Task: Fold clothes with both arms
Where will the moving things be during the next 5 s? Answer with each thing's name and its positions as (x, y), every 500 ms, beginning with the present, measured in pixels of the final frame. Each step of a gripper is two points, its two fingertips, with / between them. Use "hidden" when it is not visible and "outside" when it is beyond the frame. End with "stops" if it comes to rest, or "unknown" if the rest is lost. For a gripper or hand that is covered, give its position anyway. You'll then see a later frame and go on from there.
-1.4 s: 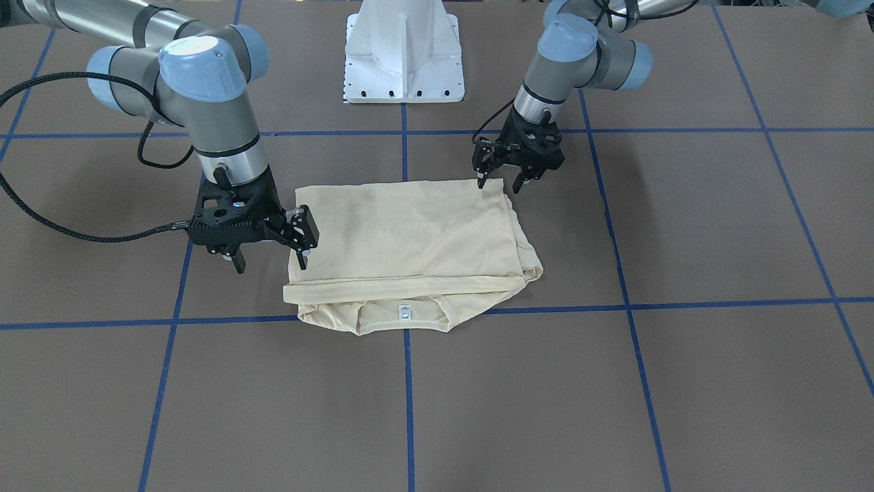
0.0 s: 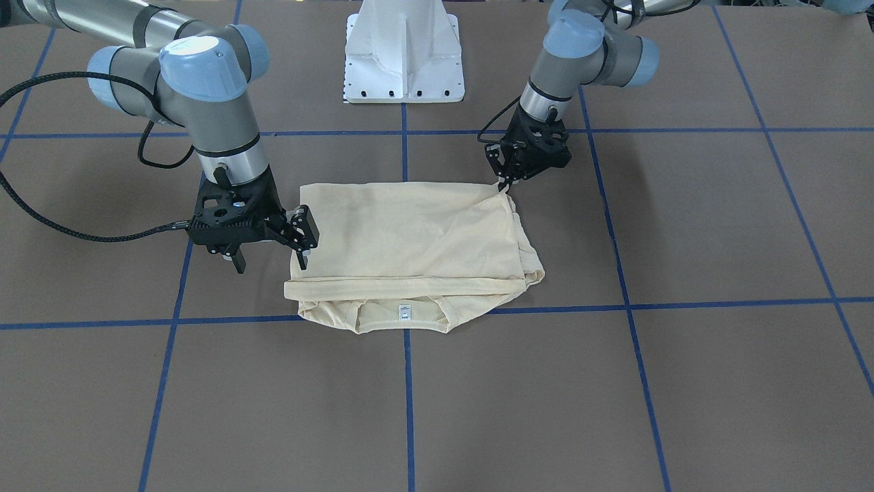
cream T-shirt: (410, 251) (434, 279) (457, 306) (478, 329) stops
robot's left gripper: (512, 202)/(511, 202) (571, 293)/(570, 293) (566, 395)/(565, 395) (600, 421)/(569, 415) (648, 408)/(591, 393) (652, 403)/(596, 387) stops
robot's right gripper: (303, 267)/(246, 270) (304, 266)/(247, 270) (305, 266)/(248, 269) (325, 261)/(270, 264) (391, 260)/(340, 256) (439, 255)/(391, 253) (446, 236)/(404, 237) (434, 226)/(396, 231) (425, 230)/(391, 236) (386, 241)/(351, 249) (356, 226)/(318, 234)

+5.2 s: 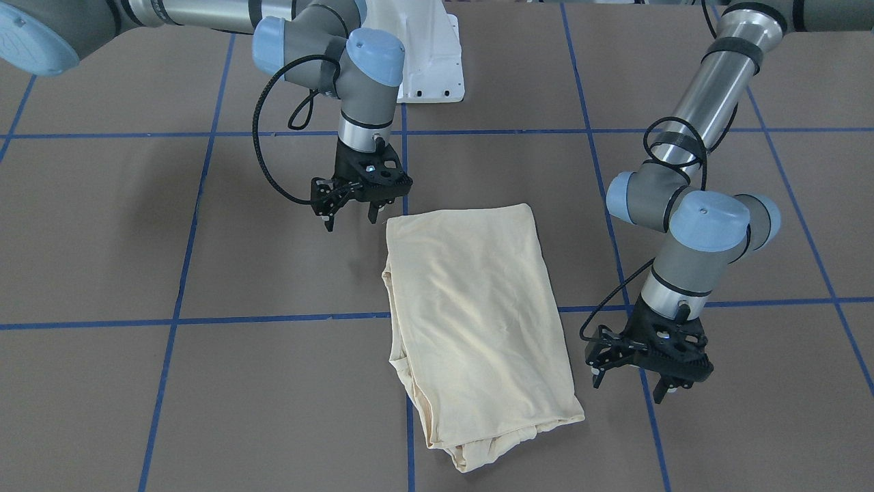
cream T-shirt: (478, 329) (478, 329) (478, 329) (478, 329) (478, 329) (478, 329) (476, 328) (472, 325) (451, 308) (430, 292) (426, 290)
robot's left gripper: (653, 399)/(597, 385) (652, 399)/(595, 384) (652, 396)/(596, 381) (652, 394)/(596, 379) (652, 394)/(596, 379) (652, 394)/(596, 379) (652, 394)/(596, 379) (652, 394)/(596, 379) (648, 393)/(592, 377) (623, 361)/(570, 345) (572, 280)/(527, 264)
robot's right gripper: (369, 222)/(330, 229) (417, 238)/(374, 240) (422, 253)/(382, 250) (410, 262)/(378, 260) (402, 267)/(382, 265) (399, 269)/(382, 267) (392, 268)/(391, 268) (375, 257)/(374, 257) (353, 223)/(352, 223) (358, 214)/(345, 214) (374, 205)/(330, 208)

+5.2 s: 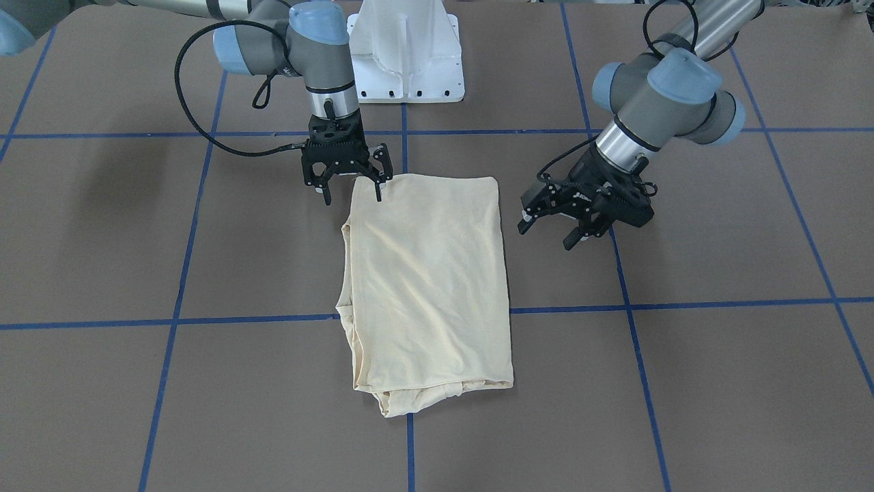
robot's left gripper: (563, 249)/(521, 234) (537, 194)/(501, 185) (508, 186)/(480, 181) (505, 189)/(477, 185) (500, 188)/(477, 184) (495, 187)/(474, 183) (494, 188)/(475, 185) (490, 189)/(475, 187) (482, 186)/(479, 186) stops

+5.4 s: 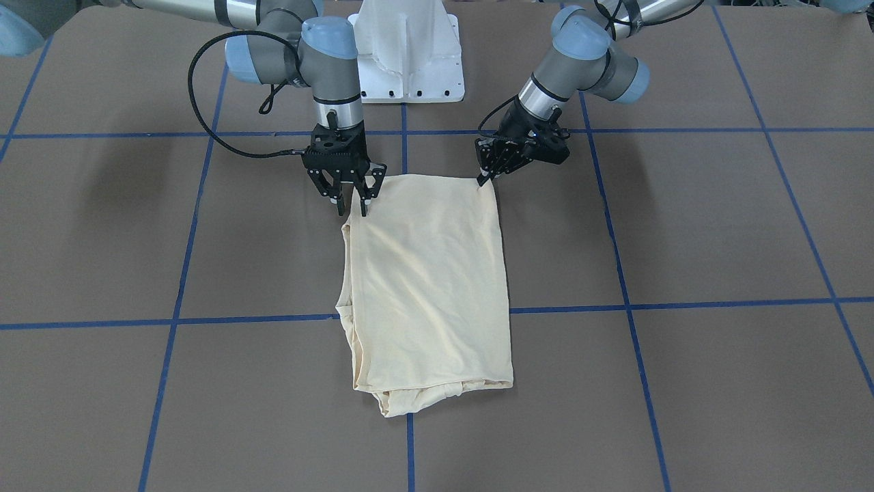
cream T-shirt: (426, 290) (426, 290) (426, 290) (426, 290) (426, 290) (424, 248) (422, 218) (422, 222) (423, 229) (425, 245) (427, 262)
robot's left gripper: (481, 186)/(480, 186) (482, 186)/(481, 186) (482, 186)/(480, 185) (481, 185)/(480, 185) (481, 185)/(479, 184) (482, 157)/(480, 157) (481, 99)/(479, 98) (468, 108)/(467, 108) (474, 173)/(472, 172) (500, 242)/(498, 242) (510, 285)/(506, 285)
robot's right gripper: (364, 215)/(343, 214) (365, 216)/(347, 216) (365, 217)/(349, 217) (362, 221)/(347, 220) (356, 220)/(355, 220) (357, 197)/(357, 197) (344, 144)/(343, 144) (346, 162)/(344, 162) (355, 212)/(353, 212) (358, 251)/(357, 251) (362, 263)/(352, 263)

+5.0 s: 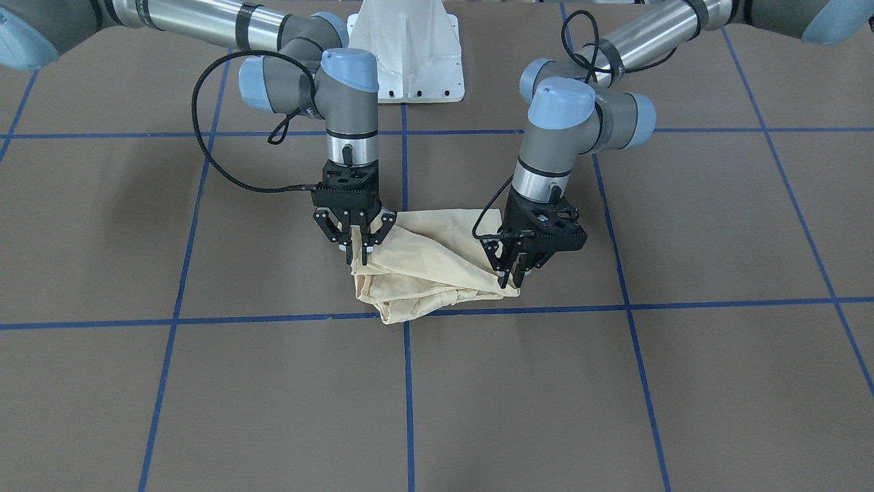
cream T-shirt: (427, 262) (427, 262) (427, 262) (426, 266) (423, 273) (420, 280) stops
robot's left gripper: (511, 285)/(505, 285) (569, 291)/(520, 285) (589, 293)/(537, 284) (589, 293)/(537, 283) (590, 293)/(537, 284) (590, 293)/(538, 284) (591, 293)/(539, 284) (594, 283)/(542, 272) (663, 224)/(605, 210) (843, 179)/(772, 165) outside
robot's right gripper: (363, 263)/(352, 263) (409, 249)/(362, 250) (431, 228)/(385, 232) (437, 245)/(402, 249) (425, 259)/(406, 261) (391, 314)/(389, 314) (421, 338)/(378, 347) (424, 325)/(369, 338) (306, 281)/(244, 293) (110, 237)/(40, 249) outside

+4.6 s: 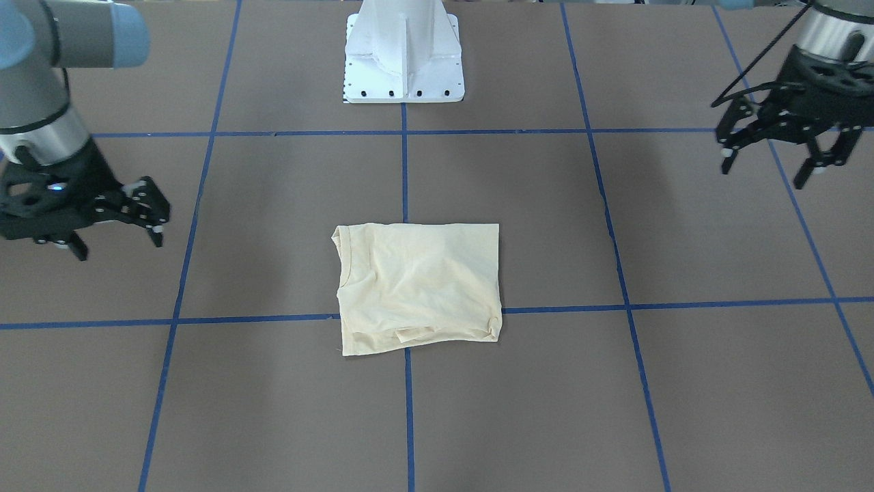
robot's left gripper: outside/(803, 160) outside outside outside outside outside/(865, 154) outside/(867, 153) outside/(870, 153) outside/(871, 153) outside outside
robot's right gripper: (74, 230)/(3, 242) outside outside outside outside outside outside stops

